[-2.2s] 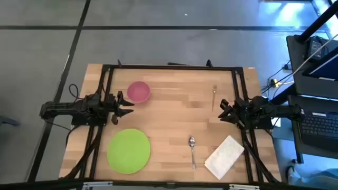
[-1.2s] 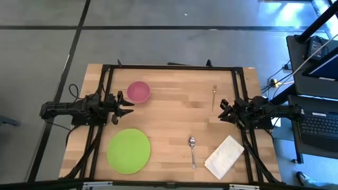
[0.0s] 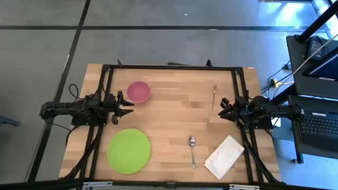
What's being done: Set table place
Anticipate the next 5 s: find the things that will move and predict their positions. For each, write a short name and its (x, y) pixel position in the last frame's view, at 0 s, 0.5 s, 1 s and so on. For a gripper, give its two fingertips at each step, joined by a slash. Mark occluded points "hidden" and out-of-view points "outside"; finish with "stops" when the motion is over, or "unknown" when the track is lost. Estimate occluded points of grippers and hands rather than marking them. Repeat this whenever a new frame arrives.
robot's left gripper: (135, 106)/(134, 111) (135, 106)/(134, 111) (135, 106)/(134, 111) (135, 106)/(134, 111) (135, 106)/(134, 111) (135, 106)/(134, 111) (134, 101)/(135, 106) (130, 93)/(130, 98) (109, 83)/(106, 88) (108, 83)/(104, 88) (113, 83)/(108, 86)
robot's right gripper: (220, 117)/(219, 115) (218, 108)/(216, 107) (217, 96)/(216, 96) (213, 94)/(213, 94) (220, 88)/(217, 87) (205, 93)/(204, 89) (167, 116)/(171, 112) (154, 118)/(158, 115) (153, 119)/(157, 115) (154, 120)/(157, 116) (166, 112)/(171, 107)

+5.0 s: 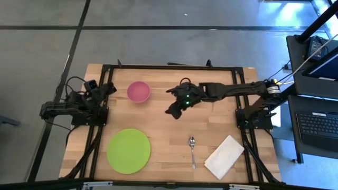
green plate: (128, 151) (128, 151) (128, 151) (128, 151) (128, 151) (128, 151) (131, 153) (145, 153) (166, 142) (170, 127) (171, 126)
robot's left gripper: (113, 83)/(108, 86) (98, 67)/(94, 70) (127, 109)/(127, 113) (135, 125)/(134, 129) (138, 129)/(137, 133) (140, 129)/(139, 133) (139, 132)/(137, 135) (143, 138)/(143, 138) (161, 121)/(161, 121) (156, 112)/(156, 112) (153, 113)/(155, 114)
robot's right gripper: (166, 112)/(171, 107) (174, 109)/(179, 104) (174, 106)/(179, 102) (176, 113)/(182, 108) (174, 117)/(180, 113) (173, 116)/(178, 113) (173, 116)/(178, 113) (172, 117)/(177, 114) (180, 115)/(181, 109) (194, 114)/(195, 106) (195, 114)/(195, 107)

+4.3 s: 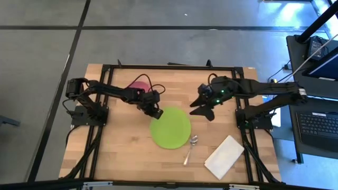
pink bowl: (138, 92) (138, 92) (138, 92) (138, 92) (136, 90) (136, 90) (134, 92) (151, 102) (169, 116) (173, 121) (172, 123)
robot's left gripper: (157, 116)/(157, 116) (154, 112)/(155, 113) (154, 115)/(157, 117) (148, 106)/(151, 109) (142, 95)/(145, 98) (143, 96)/(146, 99) (143, 101)/(143, 101) (160, 110)/(160, 110) (172, 128)/(172, 128) (175, 135)/(175, 135) (175, 134)/(176, 136)
robot's right gripper: (190, 114)/(191, 107) (195, 114)/(195, 107) (194, 112)/(195, 105) (194, 111)/(195, 104) (194, 111)/(195, 104) (194, 111)/(195, 104) (194, 111)/(195, 104) (195, 106)/(198, 98) (205, 93)/(208, 86) (209, 93)/(212, 86) (209, 93)/(212, 86)

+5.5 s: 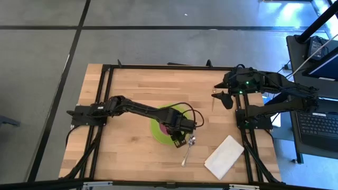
small gold fork: (214, 97) (214, 97) (214, 97) (214, 97) (214, 97) (214, 97) (214, 97) (212, 98) (209, 99) (204, 102) (199, 111)
robot's left gripper: (174, 133)/(176, 136) (180, 137)/(182, 139) (179, 138)/(180, 140) (170, 119)/(171, 120) (156, 97)/(156, 97) (153, 92)/(154, 93) (153, 91)/(153, 92) (153, 91)/(153, 91) (153, 91)/(154, 92) (153, 90)/(153, 90) (153, 93)/(153, 93)
robot's right gripper: (212, 96)/(214, 88) (223, 100)/(227, 94) (219, 104)/(225, 100) (214, 94)/(221, 94) (211, 95)/(218, 96) (210, 96)/(217, 98) (212, 97)/(216, 98) (211, 98)/(215, 99) (214, 99)/(214, 99) (199, 101)/(200, 101) (198, 112)/(198, 112)

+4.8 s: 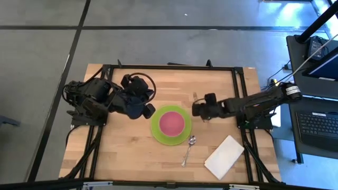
small gold fork: (199, 107) (200, 119) (198, 123) stops
robot's left gripper: (153, 92)/(153, 92) (153, 93)/(153, 94) (153, 93)/(153, 94) (153, 94)/(154, 96) (152, 94)/(154, 97) (161, 106)/(162, 107) (175, 136)/(175, 136) (182, 153)/(183, 154) (188, 156)/(190, 159) (185, 152)/(188, 155) (187, 152)/(189, 154)
robot's right gripper: (198, 106)/(198, 106) (199, 123)/(199, 123) (198, 124)/(198, 124) (195, 123)/(197, 123) (198, 128)/(200, 128) (202, 130)/(203, 130) (207, 132)/(207, 132) (220, 123)/(220, 123) (216, 111)/(216, 111) (220, 109)/(220, 109) (220, 110)/(221, 110)

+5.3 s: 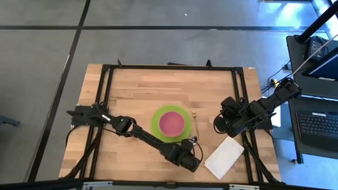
silver spoon: (190, 150) (189, 153) (188, 156) (186, 159) (186, 160) (186, 160) (183, 161) (180, 161) stops
robot's left gripper: (188, 153)/(190, 155) (186, 158)/(187, 158) (182, 164)/(184, 166) (182, 162)/(184, 164) (184, 159)/(186, 161) (185, 158)/(187, 159) (183, 160)/(185, 161) (182, 161)/(184, 162) (179, 162)/(181, 163) stops

